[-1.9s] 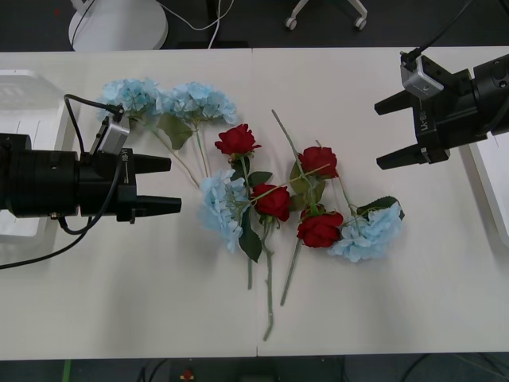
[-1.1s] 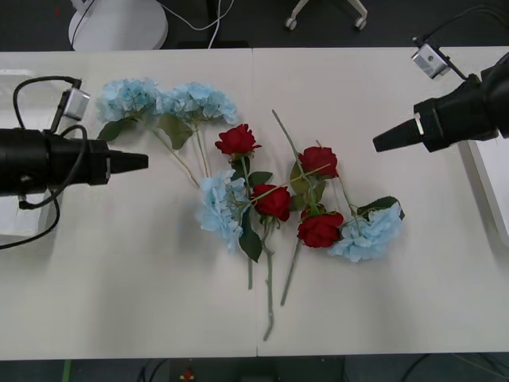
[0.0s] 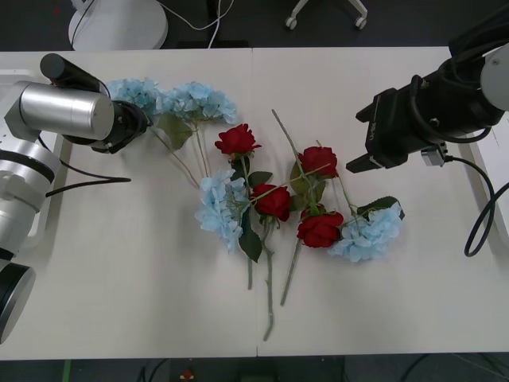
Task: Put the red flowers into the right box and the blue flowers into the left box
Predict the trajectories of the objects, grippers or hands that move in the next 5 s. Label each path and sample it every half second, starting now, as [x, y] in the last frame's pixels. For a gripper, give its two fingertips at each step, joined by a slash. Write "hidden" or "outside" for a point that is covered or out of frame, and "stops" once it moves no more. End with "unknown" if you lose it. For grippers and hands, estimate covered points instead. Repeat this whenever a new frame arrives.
blue hydrangea: [147, 131] [147, 137] [136, 130] [107, 120] [69, 140] [31, 159] [8, 171] stops
blue hydrangea: [361, 205] [361, 205] [361, 205] [360, 205] [359, 205] [357, 205] [370, 202] [404, 177] [394, 108] [369, 61] [322, 46]
red rose: [309, 181] [309, 181] [309, 181] [307, 181] [304, 183] [302, 184] [300, 184] [305, 185] [310, 190] [313, 193] [313, 193]
red rose: [309, 224] [309, 224] [309, 224] [309, 225] [308, 227] [306, 230] [307, 231] [313, 229] [314, 234] stops
robot's left gripper: [149, 122]/[115, 142] [154, 131]/[140, 139] [148, 137]/[148, 137] [70, 86]/[70, 86] outside outside [13, 131]/outside [84, 119]/[48, 135] [200, 125]/[163, 141] [223, 132]/[191, 152] [229, 124]/[195, 144]
robot's right gripper: [357, 121]/[349, 165] [358, 143]/[337, 176] [362, 170]/[338, 199] [357, 183]/[333, 210] [356, 191]/[337, 210] [351, 201]/[345, 207] [350, 202]/[350, 202] [403, 172]/[403, 173] [401, 112]/[401, 113] [359, 53]/[360, 53] [313, 24]/[314, 24]

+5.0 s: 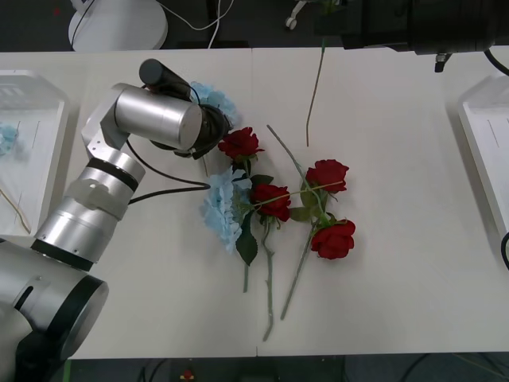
blue hydrangea: [322, 46] [259, 43] [206, 38] [197, 38] [190, 38] [188, 38] [126, 33] hidden hidden hidden [12, 135]
robot's left gripper: [229, 124]/[195, 144] [174, 103]/[145, 129] [159, 120]/[139, 123] [224, 133]/[191, 114] [217, 113]/[212, 112] [215, 113]/[214, 113] [135, 103]/[135, 103] [5, 132]/[5, 132] outside outside [28, 155]/outside
robot's right gripper: [313, 24]/[314, 24] [253, 7]/[254, 7] [197, 6]/[197, 6] [180, 29]/[181, 29] [180, 29]/[180, 29] [176, 28]/[183, 28] [167, 26]/[195, 25] [237, 38]/[261, 61] [296, 52]/[304, 102] [322, 105]/[313, 146] [344, 169]/[328, 205]

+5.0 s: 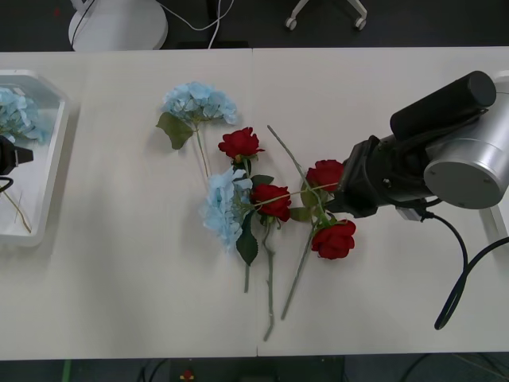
blue hydrangea: [197, 128] [197, 128] [197, 128] [198, 127] [201, 128] [196, 128] [123, 83] [3, 64] hidden hidden hidden
red rose: [313, 193] [313, 193] [313, 193] [312, 196] [302, 208] [321, 194] [399, 168] [484, 147] hidden hidden hidden
robot's left gripper: [28, 155]/outside [155, 130]/[114, 134] [214, 146]/[177, 148] [223, 143]/[188, 145] [209, 139]/[197, 139] [201, 134]/[201, 134] [112, 86]/[111, 86] outside outside outside outside
robot's right gripper: [344, 169]/[328, 205] [329, 185]/[311, 216] [327, 195]/[309, 224] [319, 200]/[305, 223] [312, 212]/[312, 212] [339, 187]/[339, 188] [404, 163]/[404, 163] [494, 116]/[495, 117] outside outside outside

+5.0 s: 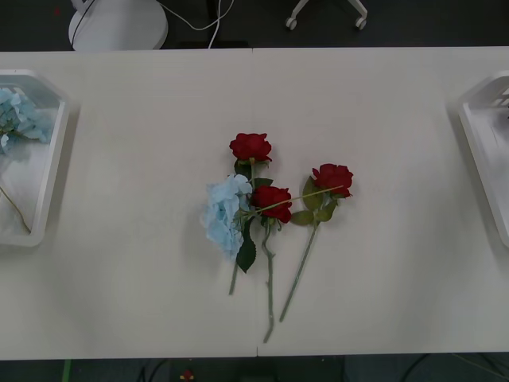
red rose: [316, 240] [316, 240] [316, 240] [316, 240] [316, 240] [316, 240] [316, 240] [316, 240] [317, 241] [323, 233] [332, 221]
robot's left gripper: outside outside [84, 142]/[35, 146] [130, 216]/[96, 230] [177, 235]/[142, 245] [194, 224]/[160, 256] [244, 206]/[216, 251] [262, 202]/[235, 242] [272, 214]/[247, 255] [268, 216]/[244, 258] [253, 218]/[230, 262]
robot's right gripper: outside [507, 118]/outside [425, 91]/[456, 119] [366, 136]/[400, 160] [358, 175]/[396, 190] [343, 212]/[380, 221] [313, 215]/[348, 226] [306, 227]/[341, 237] [302, 232]/[329, 241] [318, 233]/[318, 233] [358, 194]/[359, 194]

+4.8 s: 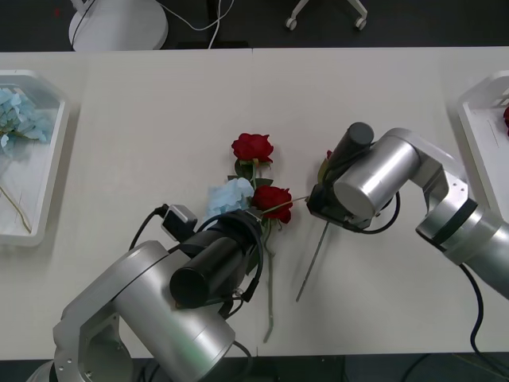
blue hydrangea: [266, 224] [266, 223] [266, 223] [264, 219] [256, 208] [236, 194] [157, 162] [62, 110] hidden hidden hidden
red rose: [332, 221] hidden hidden hidden hidden [504, 144] [500, 163] stops
robot's left gripper: [256, 215]/[231, 258] [263, 219]/[241, 264] [288, 221]/[265, 263] [261, 187]/[243, 229] [241, 210]/[232, 230] [240, 185]/[240, 185] [179, 143]/[179, 143] [52, 93]/[51, 94] outside outside outside
robot's right gripper: [325, 218]/[326, 219] [422, 149]/[422, 149] outside outside outside outside outside [475, 137]/[507, 148] [381, 136]/[422, 152] [321, 200]/[364, 220] [266, 223]/[308, 241]

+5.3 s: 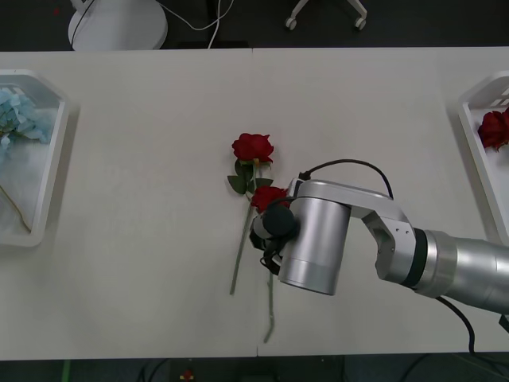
blue hydrangea: [0, 163] [4, 163] [12, 171] [15, 178] [21, 189] stops
red rose: [271, 263] [271, 263] [271, 263] [271, 263] [295, 240] [354, 183] hidden hidden hidden hidden hidden
robot's left gripper: outside outside outside [46, 104]/[7, 114] [90, 114]/[60, 125] [115, 164]/[89, 153] [190, 185]/[160, 170] [228, 197]/[192, 197] [264, 177]/[222, 180] [271, 181]/[230, 181] [262, 183]/[230, 183]
robot's right gripper: [254, 233]/[296, 247] [247, 237]/[289, 246] [245, 237]/[287, 243] [255, 237]/[285, 241] [269, 237]/[269, 237] [330, 175]/[330, 175] [482, 102]/[482, 102] outside outside outside outside

